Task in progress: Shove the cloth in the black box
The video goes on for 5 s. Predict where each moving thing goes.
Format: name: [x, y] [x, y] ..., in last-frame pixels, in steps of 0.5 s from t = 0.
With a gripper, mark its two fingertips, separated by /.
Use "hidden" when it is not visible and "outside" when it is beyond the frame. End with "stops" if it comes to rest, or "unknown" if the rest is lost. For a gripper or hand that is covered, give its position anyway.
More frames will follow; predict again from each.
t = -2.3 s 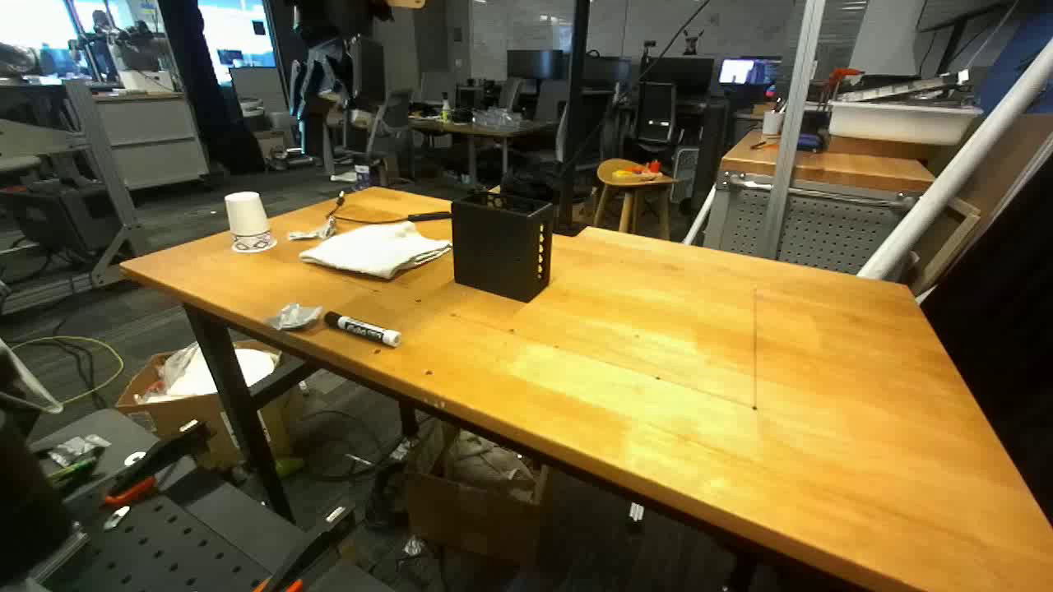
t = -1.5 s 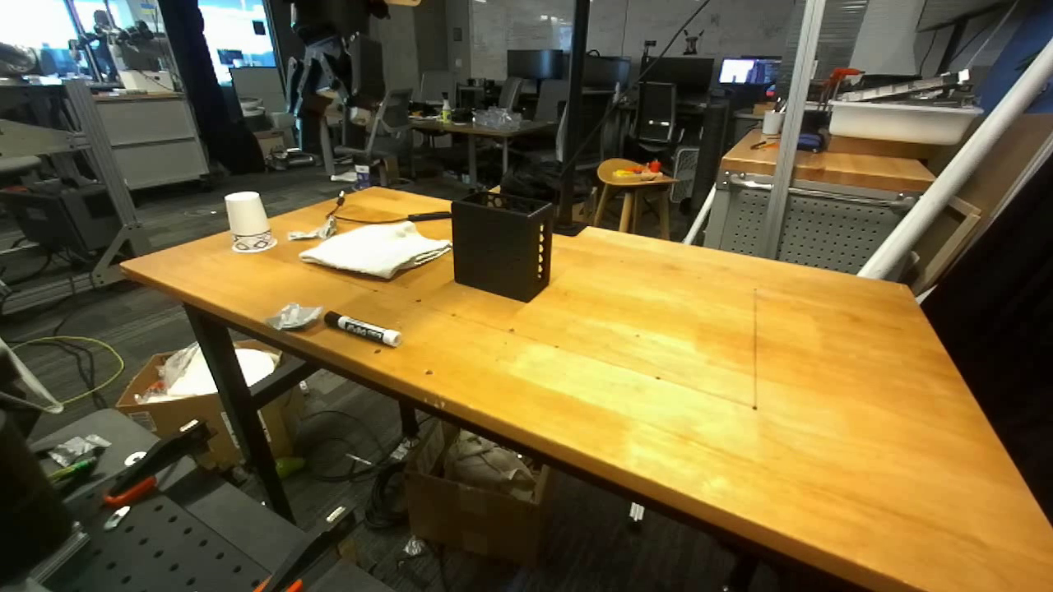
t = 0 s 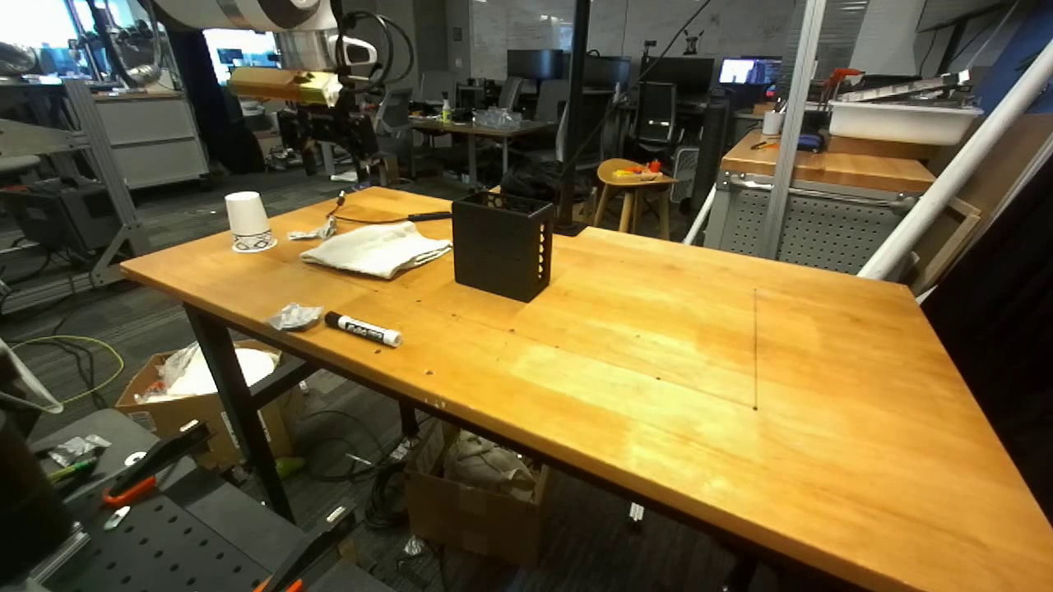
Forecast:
white cloth: [377, 248] [378, 252] [379, 255] [395, 237] [420, 204] [444, 172] [495, 159] [494, 195] [497, 200] [492, 209] [489, 215]
gripper: [362, 180]/[314, 175] [399, 223]/[354, 228] [422, 256]/[381, 262] [393, 259]/[376, 258] [406, 212]/[400, 211] [453, 156]/[447, 155] [506, 146]/[500, 146] [510, 195]/[504, 195] [511, 213]/[505, 214] [500, 240]/[493, 240] [505, 241]/[486, 240]

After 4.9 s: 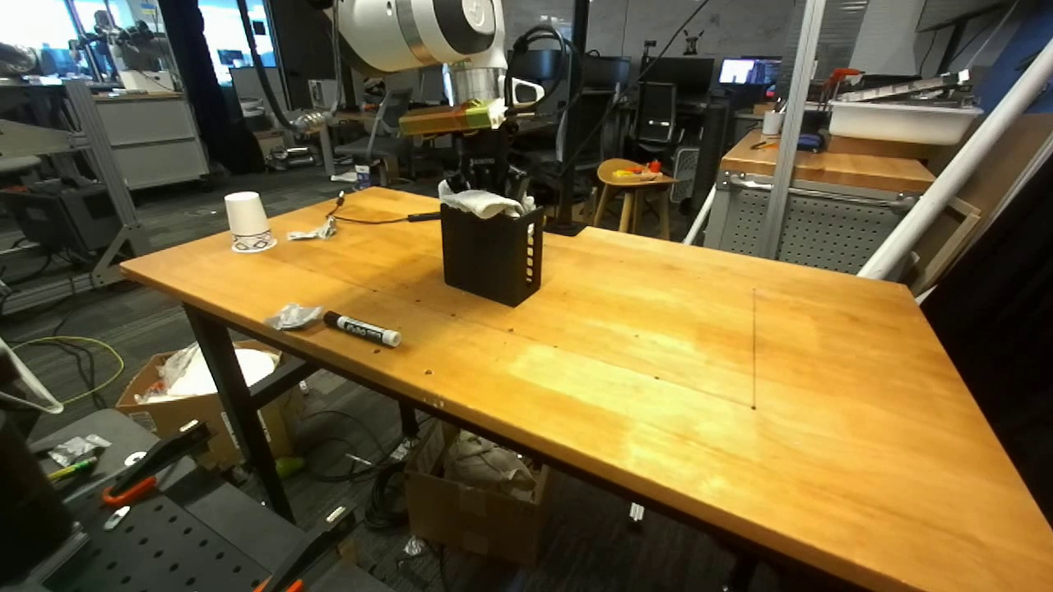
white cloth: [489, 215] [489, 212] [490, 201] [492, 208] [484, 215] [474, 221] [466, 225] [471, 226] stops
black box: [492, 250] [494, 248] [498, 235] [497, 248] [489, 250] [478, 248] [469, 247] [475, 251] stops
gripper: [501, 241]/[488, 241] [514, 228]/[476, 225] [520, 211]/[473, 208] [507, 215]/[482, 213] [495, 211]/[492, 211] [482, 224]/[479, 224] [472, 253]/[469, 253] [483, 252]/[475, 252] [505, 203]/[468, 200] [472, 179]/[425, 173] [429, 179]/[385, 175]

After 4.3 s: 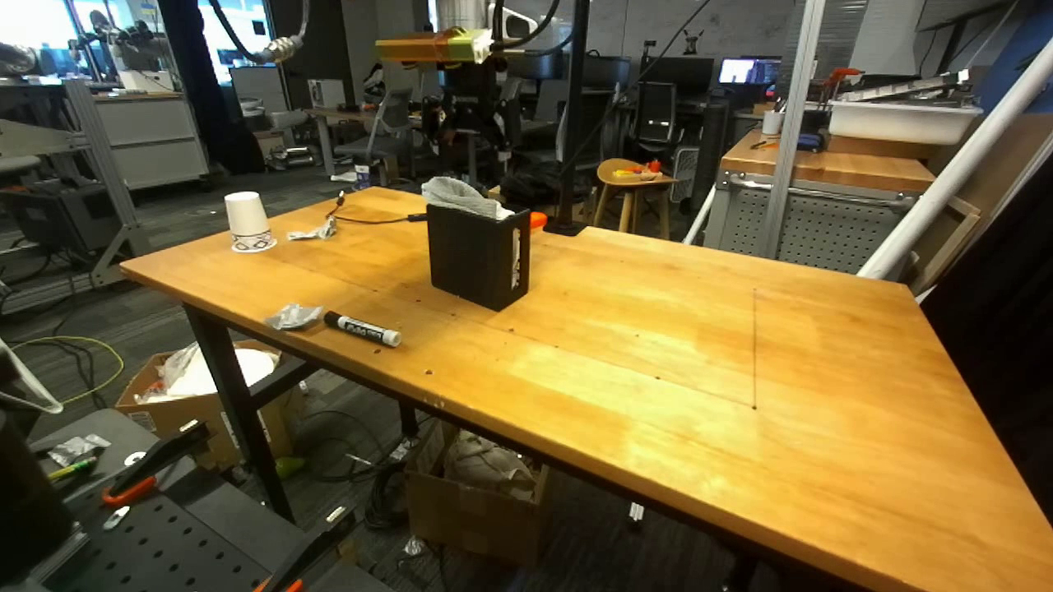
gripper: [498, 180]/[449, 175] [443, 183]/[398, 177] [430, 169]/[384, 172] [440, 163]/[395, 179] [462, 165]/[420, 186] [470, 186]/[441, 200] [463, 191]/[455, 195] [474, 188]/[467, 191] [490, 194]/[483, 197] [485, 223]/[477, 225] [478, 227]/[471, 228]

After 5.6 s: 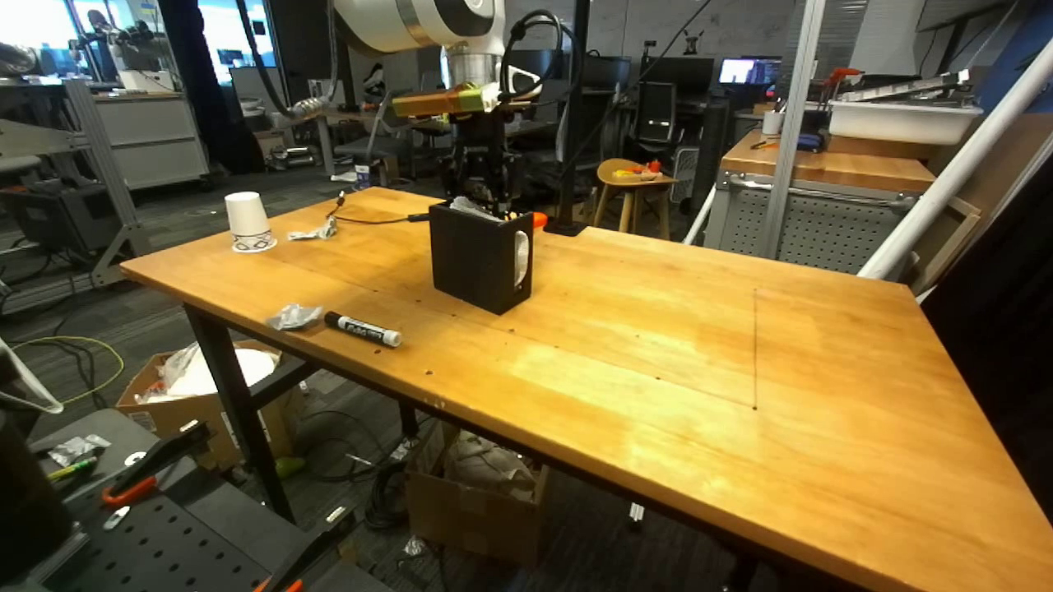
gripper: [500, 230]/[471, 228] [514, 206]/[466, 204] [506, 186]/[476, 186] [466, 197]/[465, 197] [446, 201]/[446, 201] [452, 197]/[452, 197] [460, 206]/[460, 206] [481, 203]/[480, 203] [493, 208]/[493, 208] [484, 202]/[484, 202] [471, 188]/[470, 188]

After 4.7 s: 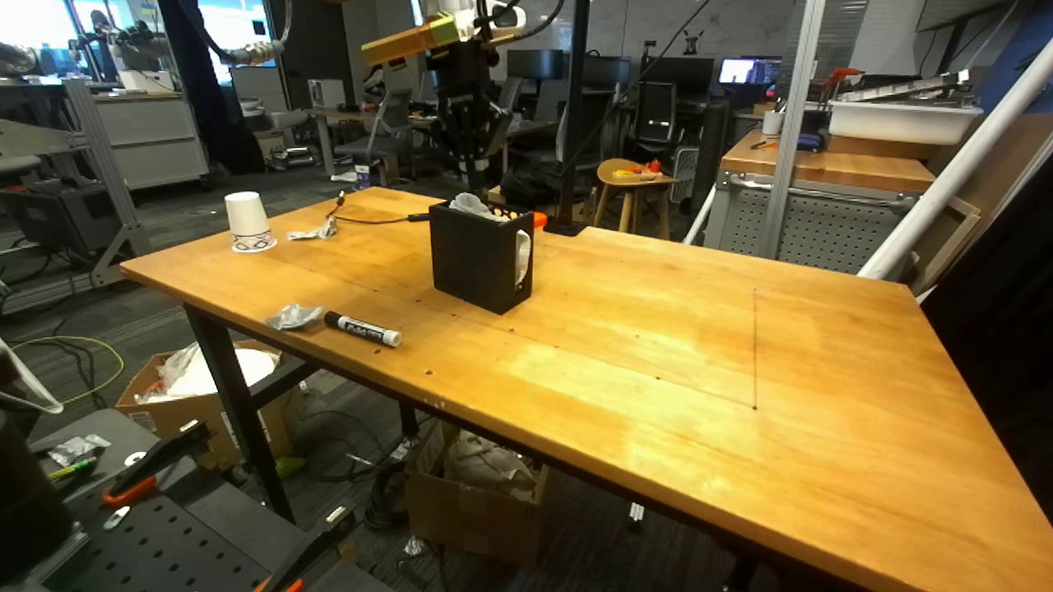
gripper: [480, 190]/[479, 190] [463, 193]/[463, 193] [454, 207]/[454, 207] [471, 224]/[470, 224] [476, 229]/[475, 229] [465, 230]/[465, 230] [474, 232]/[473, 232] [483, 232]/[482, 232] [494, 220]/[494, 220] [500, 215]/[500, 215] [513, 224]/[512, 224]

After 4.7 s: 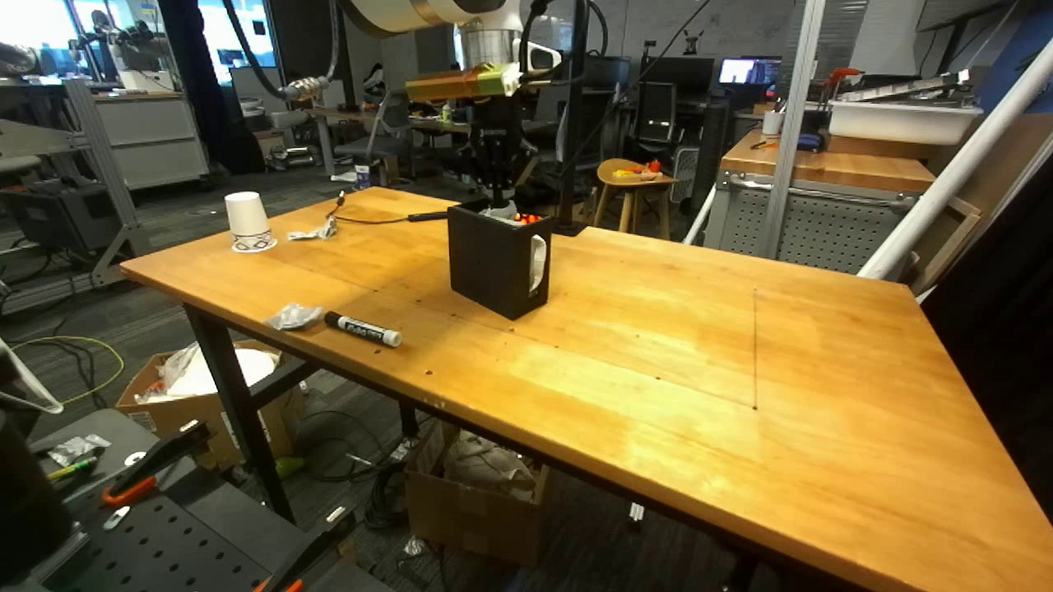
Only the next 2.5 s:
white cloth: [503, 248] [499, 254] [495, 261] stops
gripper: [504, 217]/[504, 217] [512, 235]/[511, 235] [502, 260]/[502, 260] [489, 276]/[488, 276] [489, 274]/[488, 274] [504, 244]/[504, 244]

